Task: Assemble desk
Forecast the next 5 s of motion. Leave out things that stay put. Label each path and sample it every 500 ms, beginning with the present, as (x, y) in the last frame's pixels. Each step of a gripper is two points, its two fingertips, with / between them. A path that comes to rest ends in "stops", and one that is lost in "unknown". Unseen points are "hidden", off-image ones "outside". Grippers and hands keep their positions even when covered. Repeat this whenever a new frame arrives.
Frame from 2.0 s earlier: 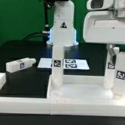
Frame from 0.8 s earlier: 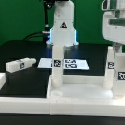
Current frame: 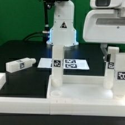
gripper: (111, 61)/outside (118, 62)/outside (123, 62)/outside outside (117, 62)/outside (113, 62)/outside (119, 64)/outside (118, 63)/outside (119, 63)/(123, 66) (110, 62)/outside (107, 62)/outside

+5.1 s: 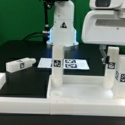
gripper: (110, 63)/outside (116, 64)/outside (116, 64)/outside (124, 63)/outside (123, 63)/outside (122, 62)/outside (116, 64)/outside (121, 65)/outside outside (120, 64)/outside (114, 64)/outside

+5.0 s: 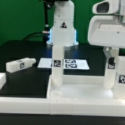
white table leg: (122, 79) (121, 78) (120, 78) (121, 79) (120, 78) (118, 78) stops
gripper: (114, 64)/outside (112, 65)/outside (117, 65)/outside (121, 64)/(123, 67) (120, 64)/(120, 67) (120, 63)/(119, 67) (117, 45)/(119, 47) (107, 41)/(112, 42) (89, 34)/(103, 33) (59, 38)/(78, 37) (46, 39)/(67, 38)

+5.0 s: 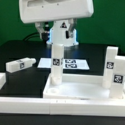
white table leg: (21, 65) (21, 65) (21, 65) (21, 65) (21, 65) (21, 65) (21, 65) (20, 59) (17, 48) (15, 44) (13, 44)
gripper: (46, 39)/(67, 38) (22, 40)/(39, 39) (22, 42)/(37, 42) (15, 52)/(27, 54) (11, 56)/(22, 58) (8, 63)/(19, 67) (9, 64)/(18, 67) (11, 57)/(16, 59) (6, 49)/(11, 49) (6, 29)/(15, 28) (10, 31)/(21, 31)

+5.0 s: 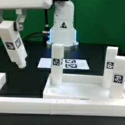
white table leg: (118, 78) (118, 78) (118, 78) (118, 78) (118, 78) (118, 78) (117, 77) (117, 76) stops
white table leg: (13, 44) (33, 52) (50, 59) (57, 64) (58, 63) (58, 64) (56, 66) (55, 69) (53, 71) (51, 71) (51, 71)
white table leg: (57, 62) (57, 62) (57, 62) hidden hidden hidden hidden hidden (53, 62) stops
white table leg: (110, 65) (110, 65) (110, 65) (110, 65) (110, 65) (110, 65) (108, 65) (106, 64) (104, 63) stops
gripper: (10, 31)/(21, 31) (31, 37)/(43, 38) (48, 42)/(59, 43) (55, 48)/(66, 49) (55, 44)/(67, 45) (52, 49)/(63, 50) (49, 50)/(60, 51) (51, 56)/(61, 57) (51, 56)/(62, 58) (43, 52)/(68, 54) (41, 52)/(65, 54)

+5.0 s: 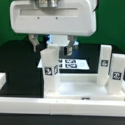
white table leg: (116, 75) (116, 75) (117, 75) (119, 75) (120, 76) stops
white table leg: (51, 71) (51, 71) (54, 71) (55, 73) (54, 72) (54, 73) (54, 73) (55, 73) (57, 73) stops
white table leg: (53, 62) (53, 62) (53, 62) (54, 63) (55, 63) stops
white table leg: (104, 63) (104, 63) (104, 63) (104, 63) (107, 64) (107, 64) stops
white tabletop: (82, 87) (82, 87) (82, 87) (83, 88) (84, 88) stops
gripper: (41, 52)/(65, 54) (45, 54)/(65, 56) (51, 55)/(59, 57) (57, 56)/(56, 58) (59, 56)/(60, 59) (55, 56)/(70, 60) (48, 58)/(73, 60) (48, 57)/(69, 59) (53, 57)/(62, 59) (56, 57)/(56, 59) (58, 57)/(61, 61)

